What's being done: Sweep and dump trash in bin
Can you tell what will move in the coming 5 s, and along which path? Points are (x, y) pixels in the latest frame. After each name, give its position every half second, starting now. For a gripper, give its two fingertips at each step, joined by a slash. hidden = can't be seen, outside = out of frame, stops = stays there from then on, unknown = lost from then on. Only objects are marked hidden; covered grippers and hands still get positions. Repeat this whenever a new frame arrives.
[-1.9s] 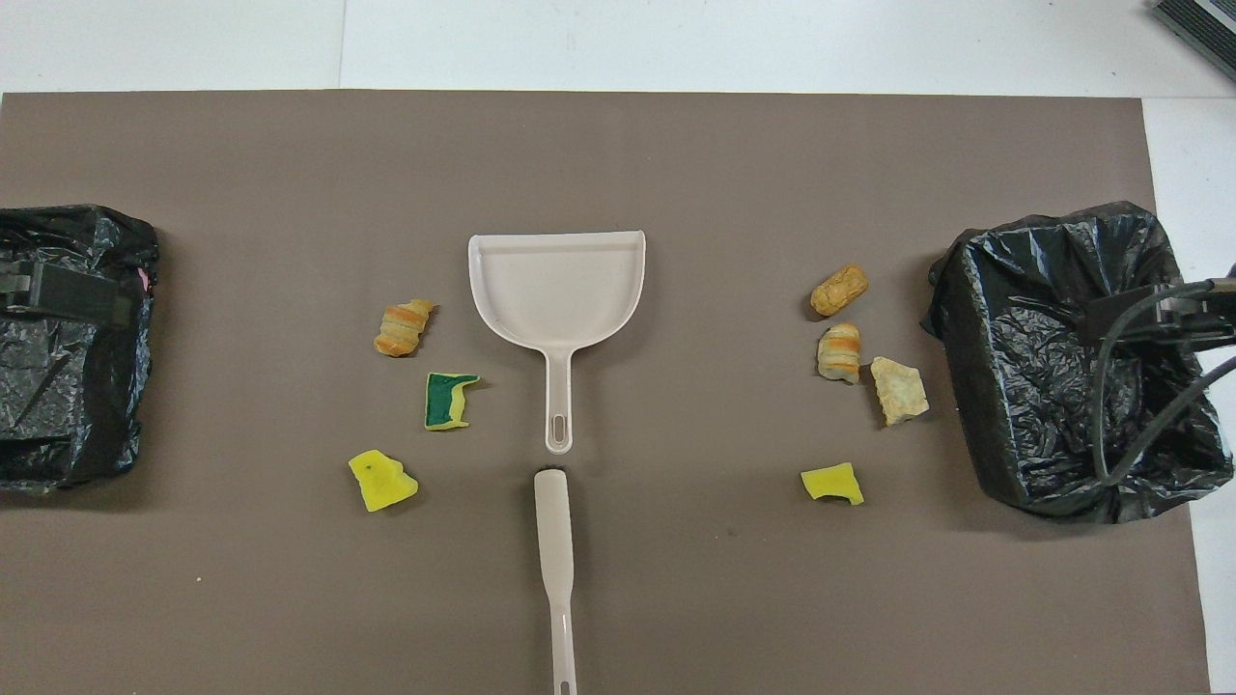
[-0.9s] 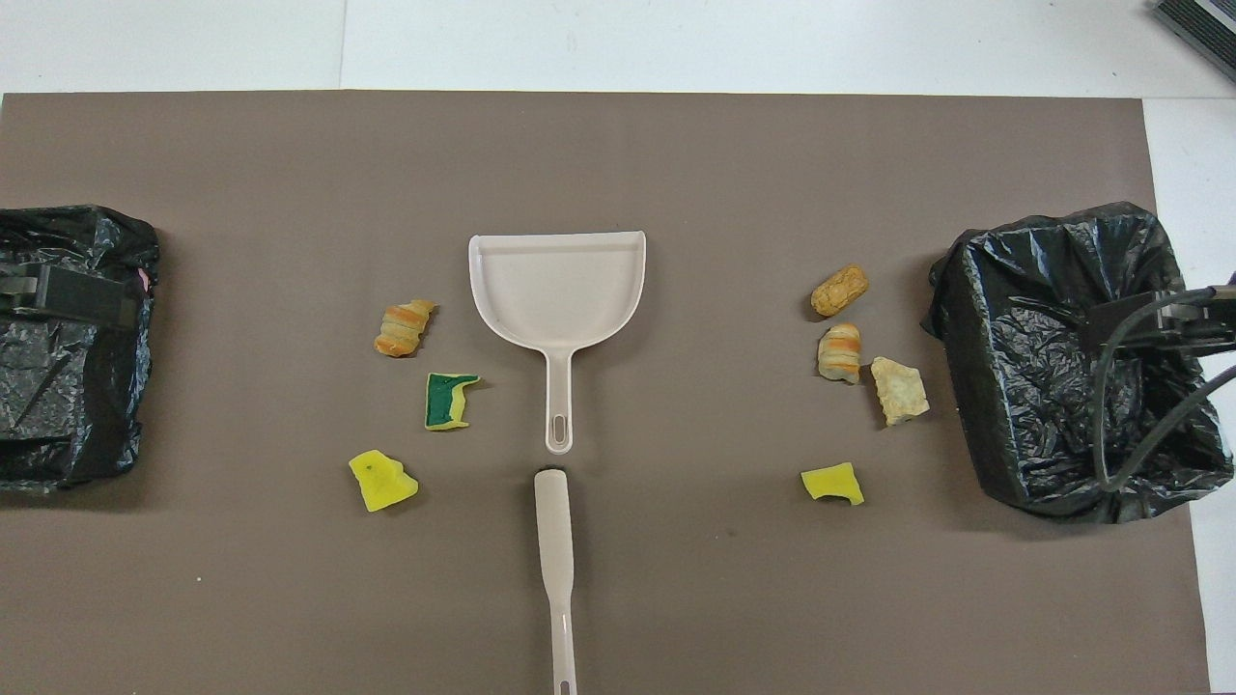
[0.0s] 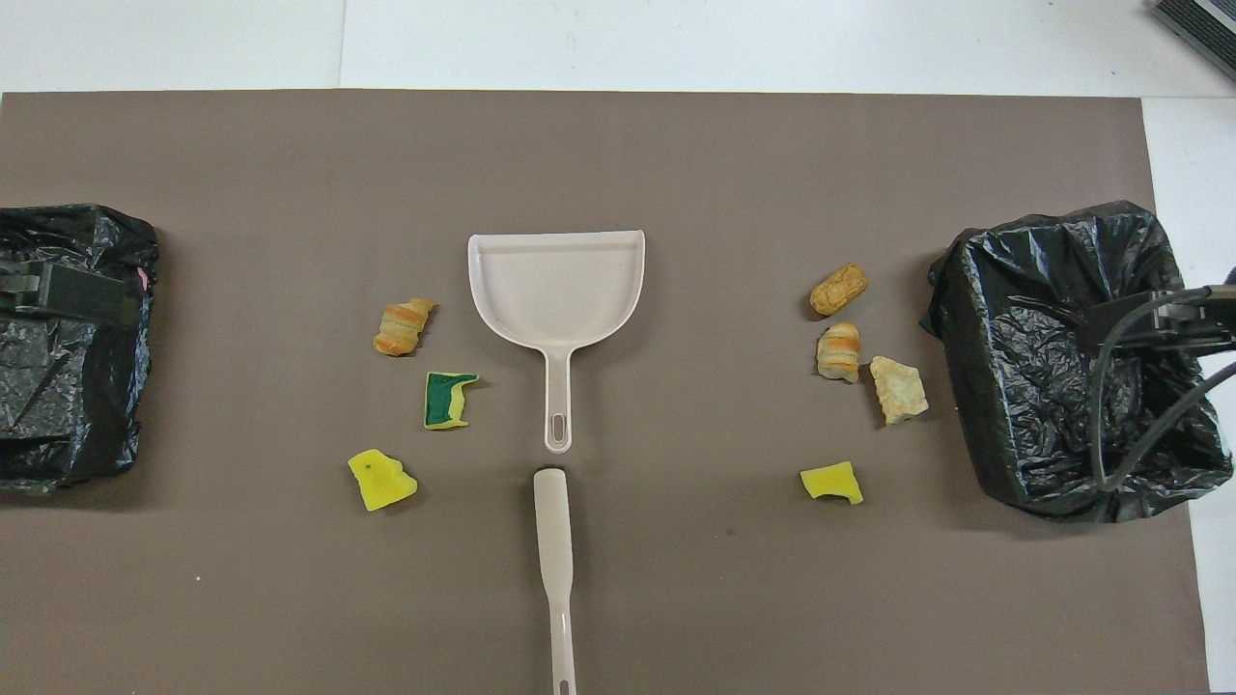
beige hand brush: (556, 577) (556, 577) (556, 577) (556, 577) (556, 577) (556, 577) (556, 577) (526, 574) (447, 558) (320, 526) (295, 519)
robot's left gripper: (121, 313)/(1, 309) (132, 323)/(13, 318) (243, 441)/(133, 426) (382, 528)/(286, 523) (506, 576)/(422, 576) (582, 633)/(506, 634) (579, 632)/(524, 633) (561, 631)/(541, 631) (479, 608)/(457, 612) (347, 567)/(324, 577) (320, 549)/(298, 560)
robot's right gripper: (1190, 344)/(1086, 340) (1190, 344)/(1086, 340) (1184, 345)/(1080, 342) (1180, 348)/(1076, 345) (1180, 353)/(1076, 351) (1183, 370)/(1079, 367) (1106, 368)/(1005, 375) (1003, 340)/(909, 350) (901, 315)/(814, 325) (749, 316)/(671, 319) (613, 380)/(542, 378)

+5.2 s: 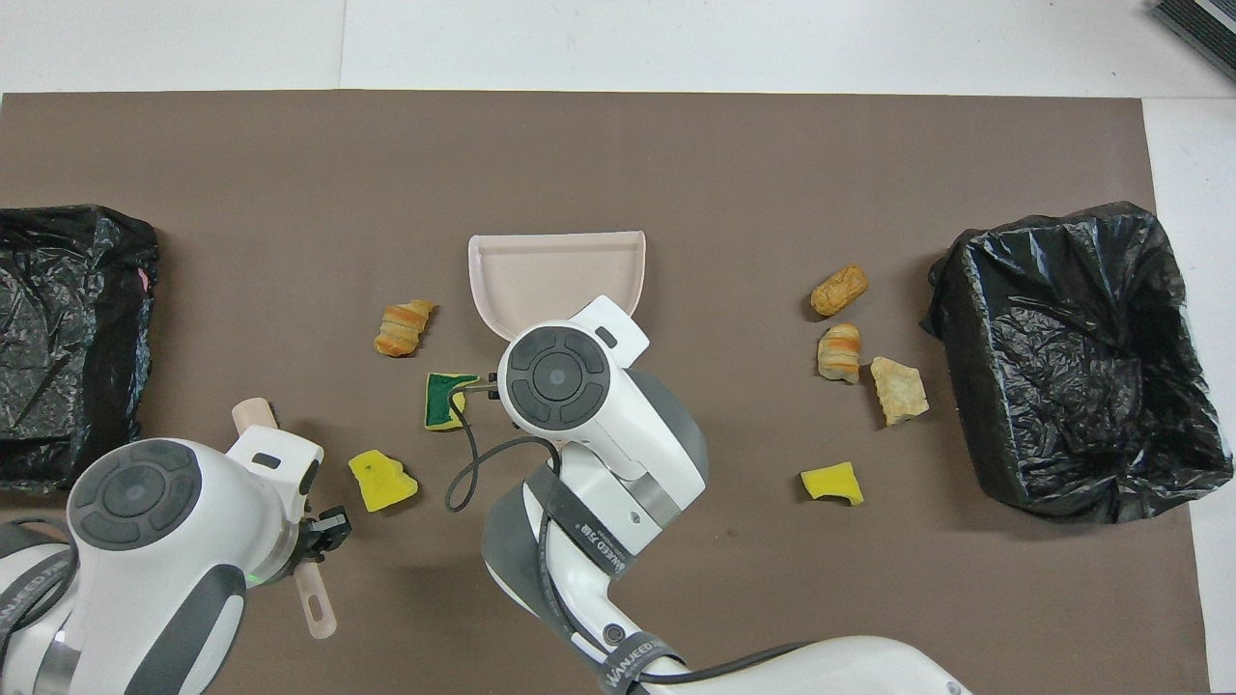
beige dustpan: (556, 305) (556, 305) (556, 305) (590, 270) (625, 286) (661, 342) (647, 374) (612, 387) stops
beige hand brush: (284, 515) (282, 514) (282, 514) (282, 514) (311, 507) (363, 494) (412, 466) (464, 454) (545, 455) (484, 396) (393, 369)
green and yellow sponge piece: (450, 400) (450, 400) (450, 400) (450, 400) (450, 400) (450, 400) (465, 378) (509, 372) (582, 361) (593, 357) (593, 357)
thick yellow sponge piece: (382, 479) (382, 479) (382, 479) (382, 479) (392, 473) (408, 463) (449, 437) (501, 427) (593, 428) (610, 423) (610, 423)
robot's left gripper: (314, 551)/(292, 561) (310, 550)/(287, 560) (310, 551)/(287, 560) (310, 550)/(287, 560) (317, 561)/(295, 570) (375, 545)/(355, 553) (440, 493)/(420, 499) (470, 492)/(450, 494) (567, 502)/(547, 501) (496, 439)/(475, 440) (348, 384)/(327, 383)
robot's right gripper: (587, 386)/(529, 386) (584, 387)/(537, 389) (580, 398)/(542, 402) (598, 373)/(573, 376) (759, 325)/(737, 340) (790, 369)/(780, 392) (764, 365)/(762, 390) (717, 371)/(718, 395) stops

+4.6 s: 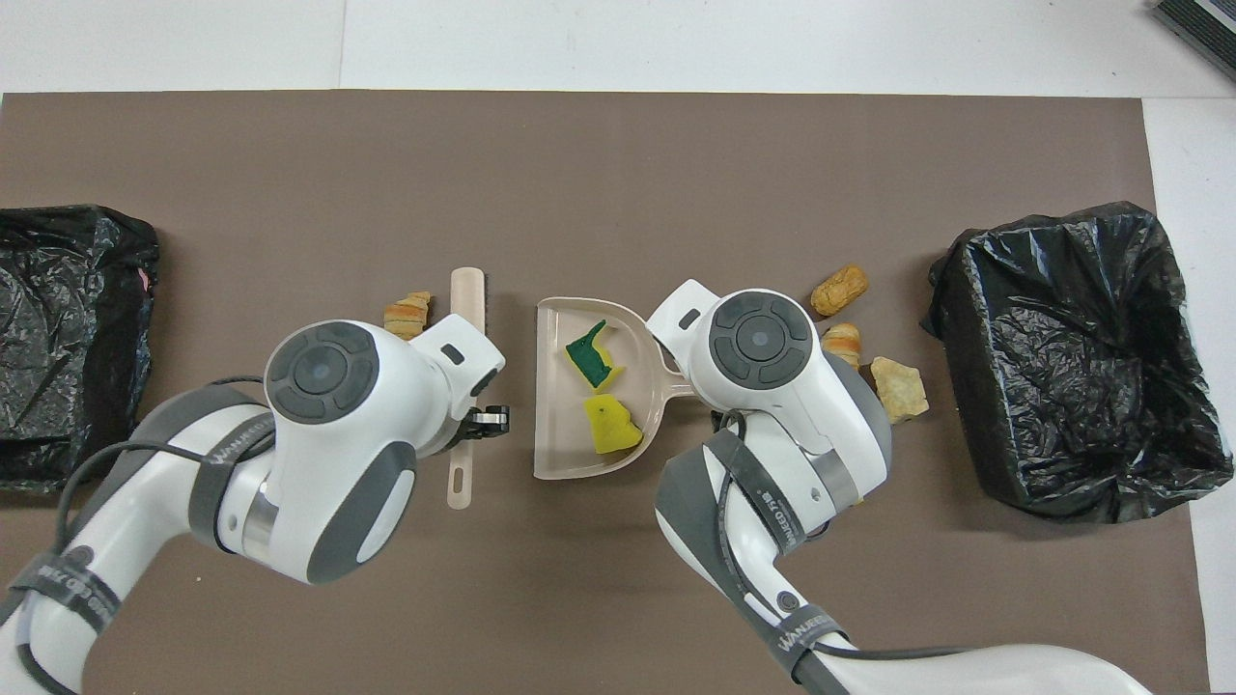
beige dustpan: (606, 388) (606, 388) (606, 388) (606, 388) (610, 386) (627, 368) (714, 325) (883, 288) (1066, 306) (1164, 349) (1190, 363)
beige hand brush: (463, 384) (377, 366) (314, 354) (416, 417) (483, 452) (456, 475) (495, 526) (538, 575) (546, 585) stops
striped croissant piece: (406, 322) (406, 322) (406, 322) (483, 374) (563, 416) (587, 401) (670, 362) (832, 328) (1011, 346) (1086, 375) (1057, 387)
green and yellow sponge piece: (593, 357) (593, 357) (593, 357) (593, 357) (596, 356) (613, 337) (695, 294) (861, 254) (1035, 273) (1126, 313) (1158, 326)
thick yellow sponge piece: (610, 423) (610, 423) (610, 423) (610, 423) (617, 418) (633, 401) (718, 361) (885, 326) (1068, 346) (1161, 383) (1176, 397)
robot's left gripper: (473, 425)/(452, 426) (326, 379)/(305, 377) (305, 397)/(286, 392) (410, 461)/(393, 454) (492, 498)/(474, 492) (460, 515)/(439, 515) (498, 560)/(477, 561) (558, 628)/(537, 631) (559, 639)/(539, 641) (581, 593)/(516, 597) (535, 436)/(451, 441)
robot's right gripper: (717, 370)/(717, 393) (717, 370)/(717, 394) (717, 370)/(717, 394) (717, 370)/(717, 394) (720, 369)/(721, 393) (734, 359)/(734, 382) (834, 313)/(833, 339) (1021, 276)/(1020, 303) (1231, 293)/(1231, 321) outside outside

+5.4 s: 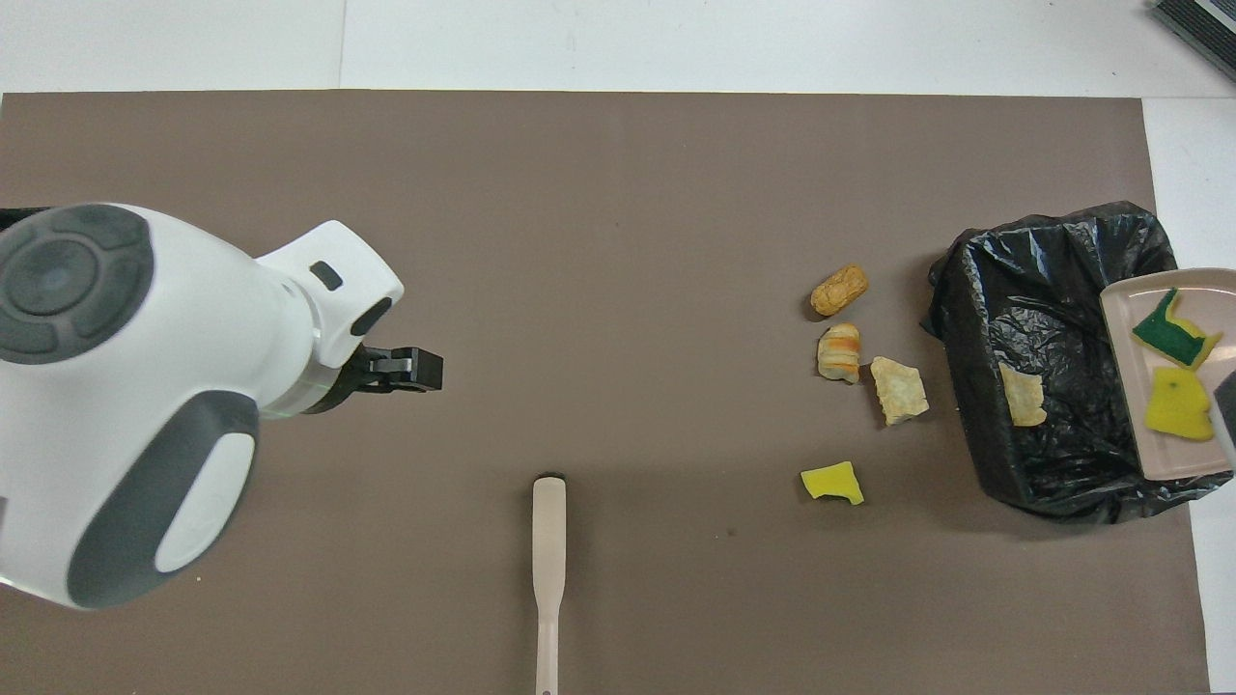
beige dustpan: (1201, 369) (1194, 367) (1195, 356) (1092, 318) (984, 276) (812, 273) (642, 269) (558, 278) (547, 280) stops
green and yellow sponge piece: (1174, 330) (1097, 328) (1066, 351) hidden (1066, 351) stops
thick yellow sponge piece: (1178, 404) (1130, 402) (1120, 400) stops
robot's left gripper: (416, 377)/(320, 379) (256, 349)/(146, 346) (191, 370)/(76, 363) (162, 356)/(44, 350) (146, 347)/(27, 340) (139, 338)/(20, 332) (137, 338)/(18, 332) (139, 339)/(20, 332) (141, 341)/(22, 333) (175, 334)/(59, 323) (363, 333)/(263, 316)
robot's right gripper: outside outside outside outside (1090, 369)/(1062, 385) (879, 370)/(852, 379) (655, 366)/(628, 368) (551, 370)/(526, 369) (567, 366)/(503, 362) (555, 509)/(475, 500) (578, 600)/(505, 589)

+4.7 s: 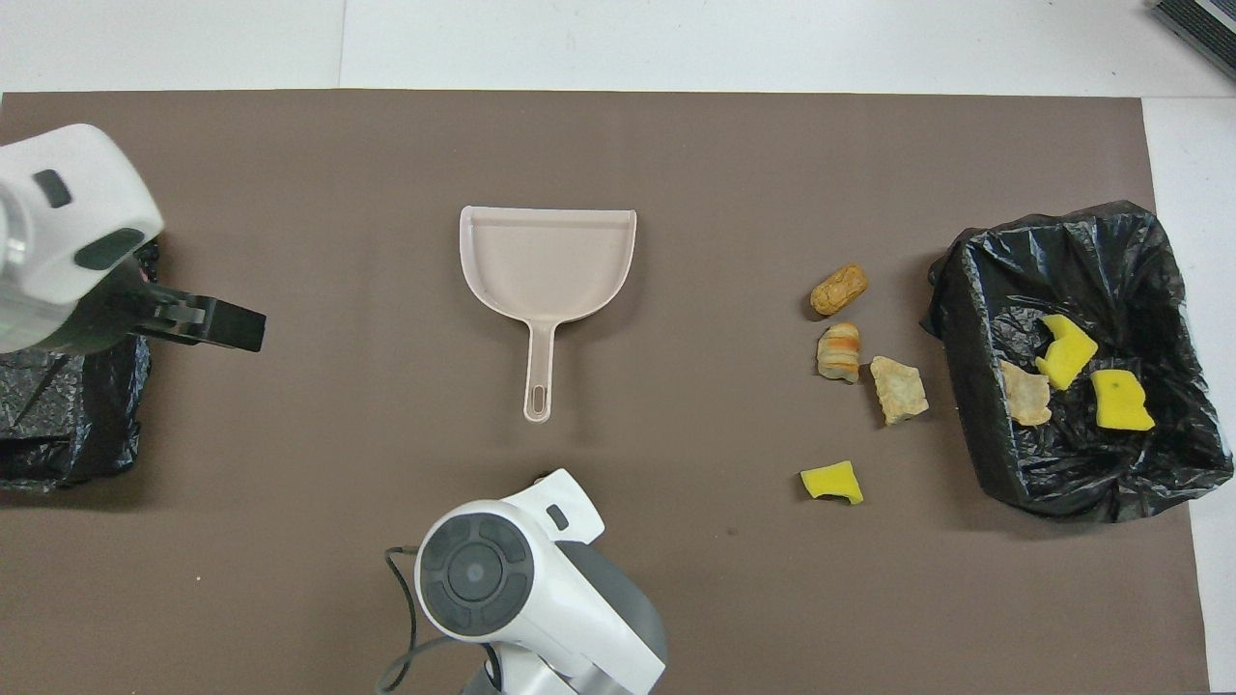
beige dustpan: (547, 280) (547, 280) (547, 280) (547, 280) (547, 280) (547, 280) (537, 267) (540, 293) (544, 341) (546, 374) (550, 398)
beige hand brush: (548, 585) (548, 585) (548, 585) (566, 593) (649, 545) (766, 475) (880, 407) (937, 392) (909, 405) (822, 405) (715, 407)
striped bread roll piece: (838, 351) (838, 351) (838, 351) (838, 351) (838, 351) (838, 351) (838, 351) (838, 351) (832, 349) (770, 347) (666, 350)
robot's left gripper: (245, 336)/(137, 319) (429, 348)/(334, 332) (579, 358)/(499, 352) (586, 367)/(512, 362) (563, 360)/(506, 359) (562, 359)/(525, 357) (526, 335)/(502, 330) (482, 365)/(465, 348) (457, 378)/(450, 355) (446, 404)/(441, 380) (455, 427)/(449, 403)
robot's right gripper: (553, 557)/(475, 545) (579, 628)/(516, 616) (579, 643)/(527, 632) (567, 644)/(547, 641) (639, 611)/(619, 606) (772, 517)/(750, 514) (913, 428)/(891, 430) (963, 428)/(941, 432) (942, 445)/(922, 448) (835, 431)/(816, 435) (729, 445)/(710, 448)

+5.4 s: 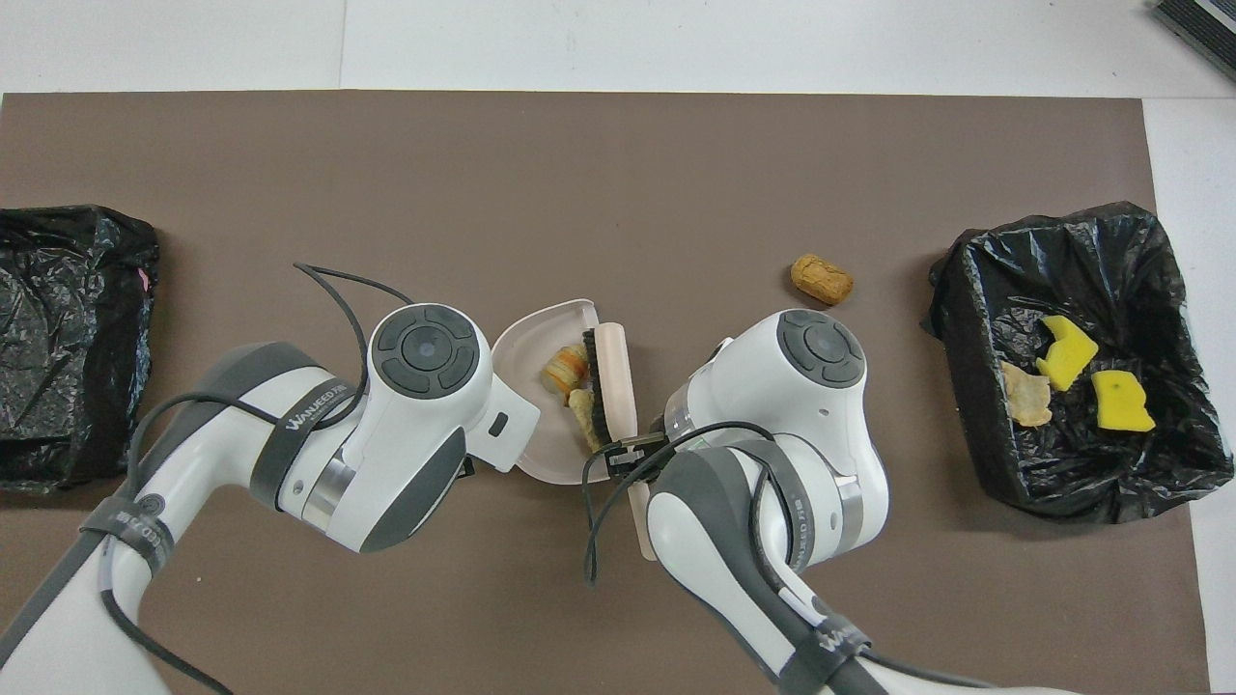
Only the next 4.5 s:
beige hand brush: (624, 436) (669, 424) (793, 451) (826, 521) (823, 541) (793, 438) (832, 352) (862, 319) (864, 315) (784, 346)
golden brown nugget: (821, 278) (821, 278) (821, 278) (821, 278) (821, 278) (821, 278) (821, 278) (818, 282) (809, 297) (730, 329)
small yellow sponge piece: hidden hidden hidden hidden (822, 459) (760, 368) (787, 296) (805, 263) (799, 244) (717, 271)
robot's right gripper: (642, 476)/(623, 478) (683, 456)/(664, 457) (797, 491)/(775, 485) (837, 586)/(816, 575) (817, 587)/(798, 577) (787, 489)/(767, 484) (847, 395)/(826, 396) (893, 352)/(874, 358) (897, 334)/(879, 341) (805, 372)/(788, 380)

